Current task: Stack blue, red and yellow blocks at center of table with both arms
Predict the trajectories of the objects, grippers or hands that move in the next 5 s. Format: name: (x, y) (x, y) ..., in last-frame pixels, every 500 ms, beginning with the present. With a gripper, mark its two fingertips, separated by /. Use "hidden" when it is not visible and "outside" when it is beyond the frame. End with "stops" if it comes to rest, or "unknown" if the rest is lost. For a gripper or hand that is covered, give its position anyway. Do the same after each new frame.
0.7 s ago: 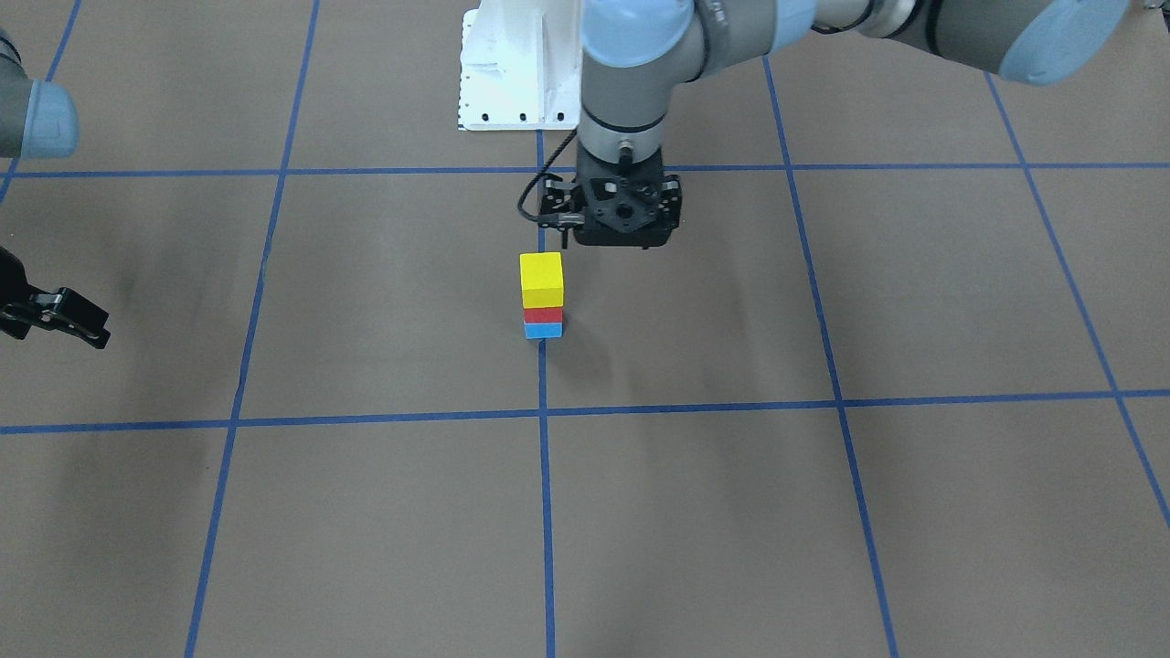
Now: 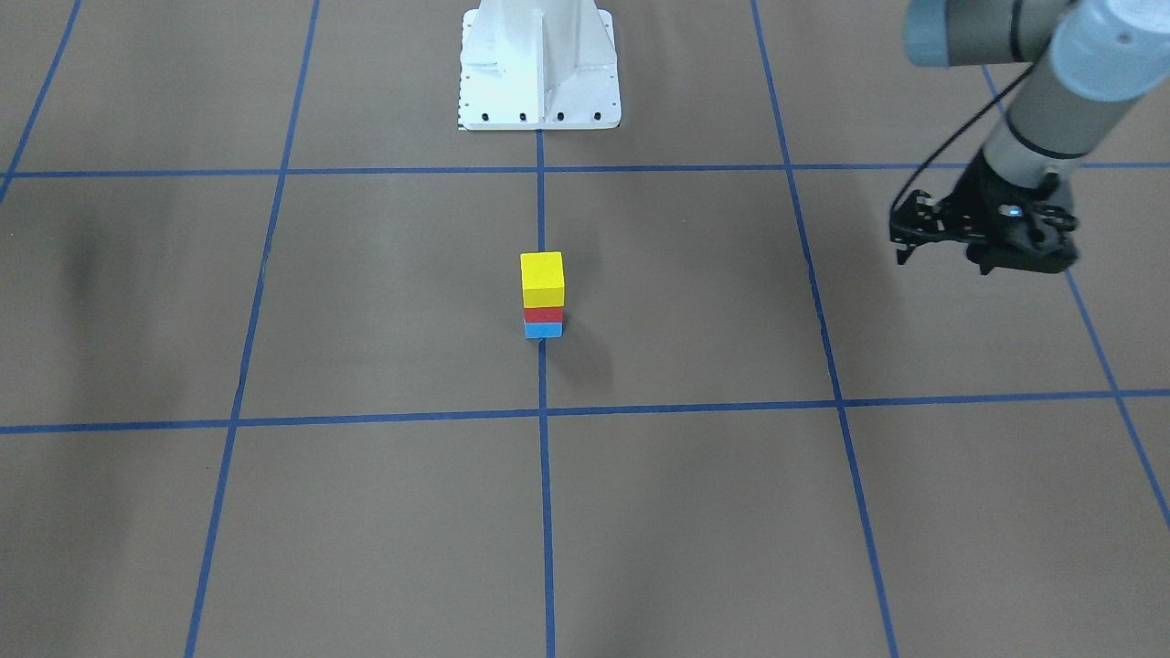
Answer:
robot's left gripper: (978, 270)/(902, 261) (1168, 290)/(1094, 279) outside outside stops

